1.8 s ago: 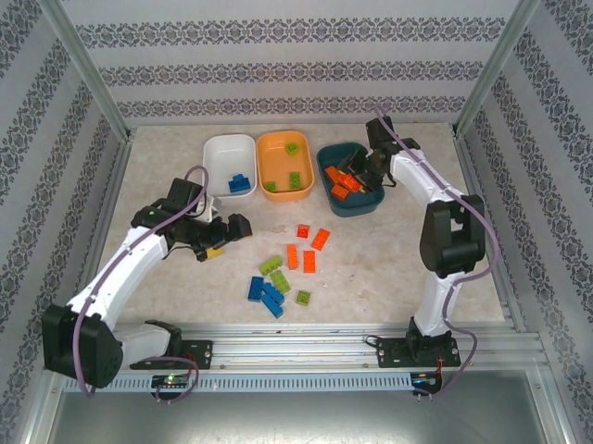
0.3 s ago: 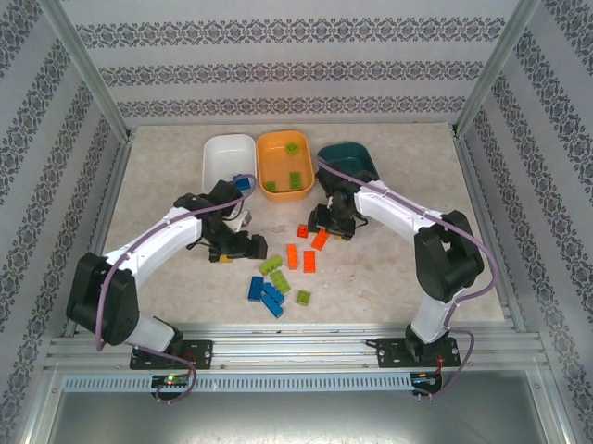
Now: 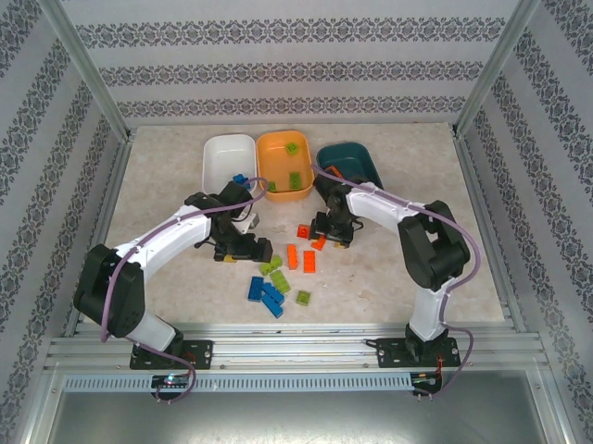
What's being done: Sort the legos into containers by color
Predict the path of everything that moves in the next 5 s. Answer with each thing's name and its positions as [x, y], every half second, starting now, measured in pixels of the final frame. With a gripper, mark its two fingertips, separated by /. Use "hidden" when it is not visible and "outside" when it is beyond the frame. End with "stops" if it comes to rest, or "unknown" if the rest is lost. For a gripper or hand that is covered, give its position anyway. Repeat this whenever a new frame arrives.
orange lego brick: [320, 239] [320, 239] [325, 241] [338, 208] [352, 185] [356, 187] [356, 193] stops
long green lego brick: [271, 265] [271, 265] [271, 265] [271, 265] [271, 265] [270, 265] [270, 265] [269, 247] [269, 223] [269, 200] [271, 189]
robot's left gripper: [238, 260]/[266, 261] [232, 263]/[261, 265] [231, 264]/[260, 266] [236, 260]/[263, 263] [248, 256]/[273, 261] [251, 257]/[274, 263] [254, 261]/[273, 269] [261, 265]/[269, 269] [263, 256]/[270, 259] [267, 206]/[273, 202] [285, 168]/[291, 164]
robot's right gripper: [316, 241]/[335, 245] [313, 239]/[329, 242] [319, 242]/[330, 243] [324, 218]/[335, 221] [350, 175]/[359, 180] [348, 182]/[362, 190] [352, 209]/[368, 217] [353, 229]/[370, 238] [351, 239]/[368, 249] [325, 273]/[344, 277] [318, 278]/[339, 280]

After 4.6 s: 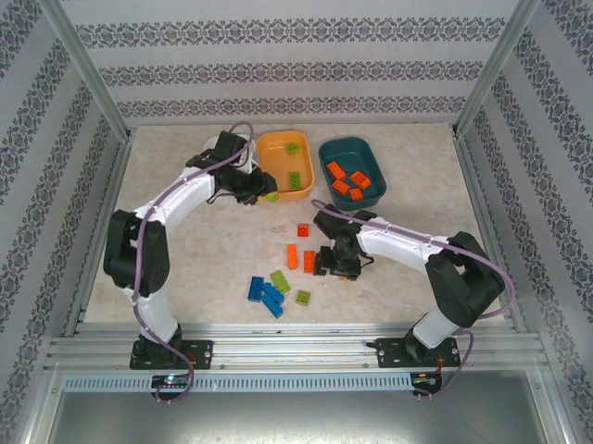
long green lego brick: [269, 195] [272, 188] [275, 180] [279, 173] stops
small green lego brick: [303, 298] [303, 298] [303, 298] [303, 298] [307, 289] [311, 280] [309, 252] [297, 196] [289, 179] [284, 187] [284, 187]
robot's left gripper: [270, 197]/[276, 193] [286, 166]/[292, 162] [281, 177]/[293, 171] [269, 176]/[283, 168] [240, 213]/[256, 206] [237, 217]/[253, 210] [234, 222]/[251, 215] [227, 250]/[247, 243] [220, 276]/[243, 270] [246, 294]/[268, 301] [261, 295]/[281, 311]
robot's right gripper: [322, 274]/[340, 277] [318, 277]/[339, 279] [308, 286]/[332, 284] [295, 296]/[318, 289] [300, 299]/[318, 293] [305, 298]/[317, 295] [311, 245]/[321, 247] [295, 175]/[302, 180] [285, 168]/[297, 177] [301, 175]/[315, 185] [328, 221]/[343, 232]

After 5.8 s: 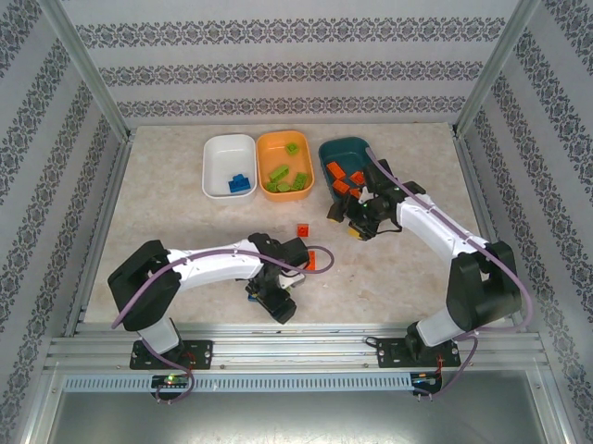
blue lego brick: hidden hidden hidden hidden [275, 290] [275, 290] [275, 290] [275, 290] [275, 290] [276, 281] [274, 228]
robot's left gripper: [264, 300]/[281, 318] [264, 301]/[282, 319] [266, 303]/[282, 318] [266, 278]/[283, 292] [221, 200]/[242, 201] [219, 181]/[239, 180] [221, 184]/[244, 182] [207, 186]/[234, 183] [196, 207]/[226, 203] [194, 211]/[226, 208] [188, 211]/[223, 208]
robot's right gripper: [331, 220]/[348, 231] [334, 220]/[352, 232] [339, 219]/[356, 231] [338, 220]/[355, 232] [313, 240]/[332, 248] [300, 257]/[322, 259] [273, 276]/[293, 268] [269, 292]/[284, 283] [274, 294]/[283, 289] [276, 291]/[281, 289] [277, 219]/[281, 219]

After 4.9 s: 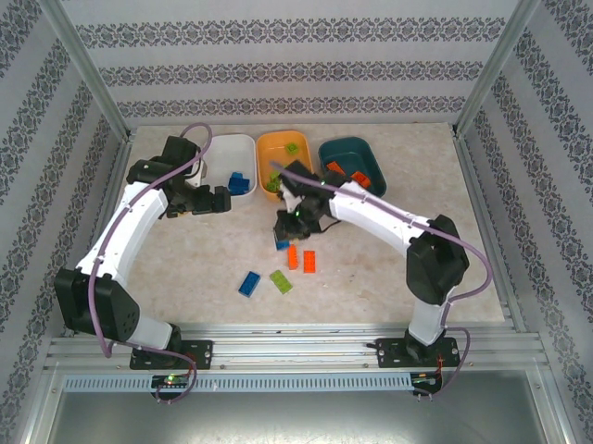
blue lego brick: [281, 240] [247, 180] [240, 186] [246, 186] stops
robot's left gripper: [189, 210]/[223, 207] [190, 239]/[225, 236] [185, 248]/[220, 245] [189, 251]/[224, 248] [217, 262]/[248, 265] [235, 273]/[260, 281] [236, 289]/[256, 296] [241, 289]/[253, 293] [247, 273]/[259, 276] [237, 204]/[248, 204] [249, 189]/[260, 188]
robot's right gripper: [281, 240]/[286, 240] [251, 175]/[255, 177] [238, 178]/[249, 185] [241, 174]/[254, 182] [281, 198]/[295, 205] [309, 212]/[323, 220] [312, 214]/[325, 222] [308, 224]/[324, 230] [308, 229]/[326, 235] [309, 244]/[327, 249] [330, 257]/[347, 263]

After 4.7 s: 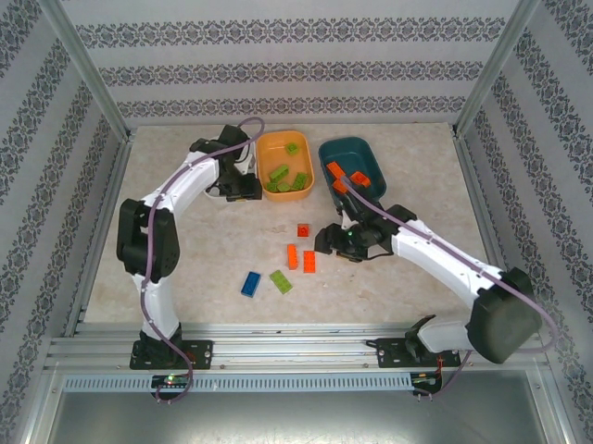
blue lego brick: [251, 284] [251, 284] [251, 284] [251, 284] [251, 284] [251, 284] hidden hidden [242, 286] [231, 254] [225, 212]
robot's left gripper: [245, 199]/[256, 199] [245, 183]/[256, 182] [234, 179]/[245, 178] [238, 183]/[254, 182] [232, 184]/[247, 184] [218, 182]/[239, 180] [228, 270]/[253, 274] [233, 286]/[256, 289] [237, 287]/[247, 289] [228, 255]/[237, 254] [216, 210]/[224, 208]
robot's right gripper: [318, 249]/[336, 255] [333, 257]/[351, 264] [331, 258]/[349, 265] [323, 256]/[341, 262] [322, 255]/[341, 262] [318, 253]/[336, 259] [310, 255]/[328, 259] [293, 252]/[311, 253] [291, 252]/[309, 253] [282, 255]/[296, 253] [291, 255]/[296, 255]

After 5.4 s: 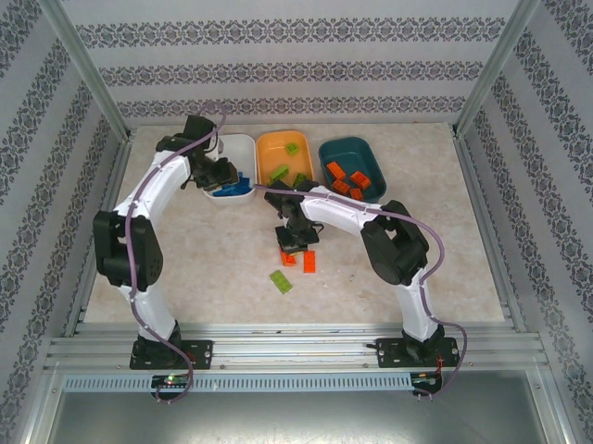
blue lego brick: [229, 182] [235, 177] [242, 183] stops
orange lego brick: [288, 255] [304, 234] [345, 196] [349, 180] hidden hidden hidden [350, 179] stops
orange lego brick: [309, 262] [309, 262] [309, 262] [309, 262] [309, 262] [310, 262] [311, 262] [312, 262] [326, 229] [339, 196] [352, 163]
robot's left gripper: [224, 185]/[233, 182] [230, 176]/[238, 174] [221, 178]/[245, 172] [210, 201]/[242, 195] [223, 265]/[254, 258] [223, 258]/[251, 244] [219, 262]/[246, 248] [218, 264]/[245, 249] [221, 267]/[248, 251] [219, 264]/[245, 247] [208, 278]/[233, 259]
robot's right gripper: [294, 253]/[295, 253] [311, 233]/[311, 233] [350, 197]/[351, 197] [352, 175]/[357, 179] [326, 190]/[346, 196] [297, 257]/[320, 255] [301, 264]/[320, 262] [308, 262]/[317, 261] [334, 209]/[342, 211] [355, 162]/[362, 166] [349, 159]/[357, 164]

